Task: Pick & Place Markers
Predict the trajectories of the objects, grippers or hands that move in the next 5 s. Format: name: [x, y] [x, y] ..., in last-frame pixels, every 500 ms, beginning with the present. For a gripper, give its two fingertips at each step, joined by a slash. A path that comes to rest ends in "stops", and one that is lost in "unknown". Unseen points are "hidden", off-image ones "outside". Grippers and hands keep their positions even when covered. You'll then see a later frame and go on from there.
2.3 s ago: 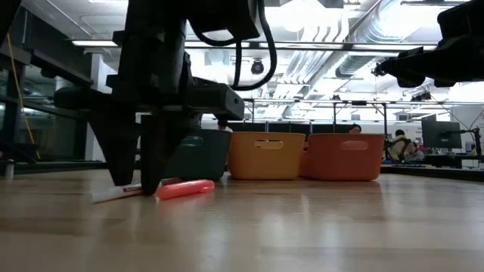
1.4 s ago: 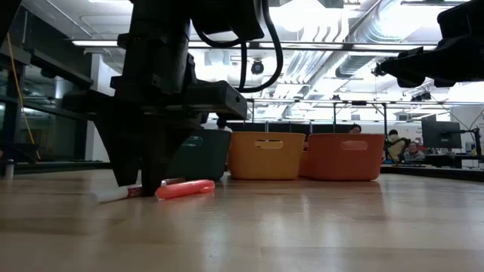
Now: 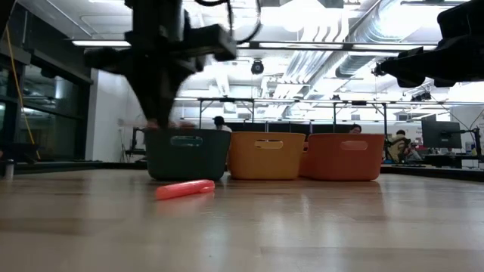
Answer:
white marker with red label: [164, 125] [177, 105] [188, 111] [188, 135] [188, 141] hidden hidden hidden hidden hidden hidden
robot's left gripper: [156, 120]/[159, 120] [166, 97]/[168, 96] [181, 108]/[183, 108] [178, 133]/[181, 133] [180, 142]/[185, 142] [179, 142]/[192, 142] [181, 106]/[198, 103] [176, 81]/[184, 66] [150, 84]/[149, 67] [135, 91]/[130, 77] [127, 92]/[120, 82]

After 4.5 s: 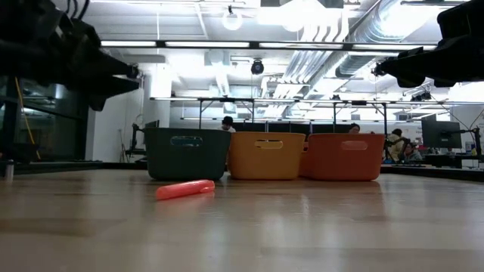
robot's left gripper: [135, 91]/[130, 77] [127, 92]/[120, 82] [119, 69]/[106, 59] stops
robot's right gripper: [396, 63]/[382, 66] [396, 63]/[382, 66] [396, 63]/[382, 66] [396, 63]/[382, 66] [396, 63]/[382, 66] [397, 62]/[382, 67] [376, 47]/[368, 63] [306, 18]/[310, 41] [228, 19]/[244, 44] [213, 48]/[235, 71] [190, 1]/[174, 18]

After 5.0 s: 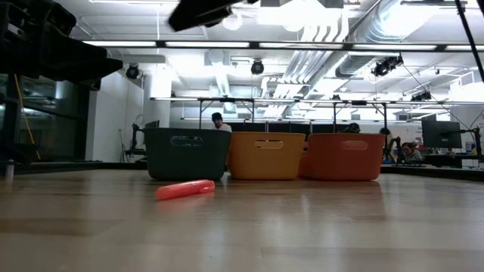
pink highlighter: [185, 189] [185, 189] [185, 189] [185, 189] [185, 189] [189, 189] [199, 182] [213, 164] [227, 146] hidden hidden
robot's right gripper: [190, 1]/[174, 18] [184, 71]/[153, 73] [192, 157]/[162, 149] [193, 181]/[164, 172] [199, 205]/[172, 197] [221, 231]/[197, 227] [220, 233]/[212, 232] [220, 233]/[214, 232] [223, 189]/[218, 189] [255, 106]/[254, 107] [316, 104]/[317, 105]

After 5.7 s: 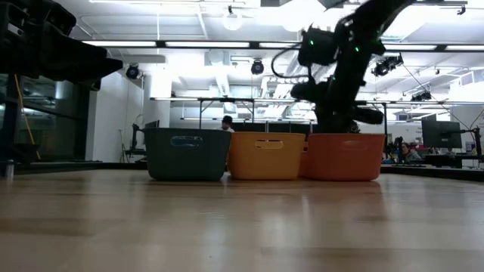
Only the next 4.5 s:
robot's right gripper: [318, 146]/[321, 146] [331, 162]/[337, 164] [323, 155]/[330, 158] [330, 87]/[333, 91] [353, 62]/[353, 69] [381, 51]/[377, 57] [388, 44]/[383, 48] [393, 52]/[386, 56] [385, 64]/[380, 67] [385, 64]/[380, 67]

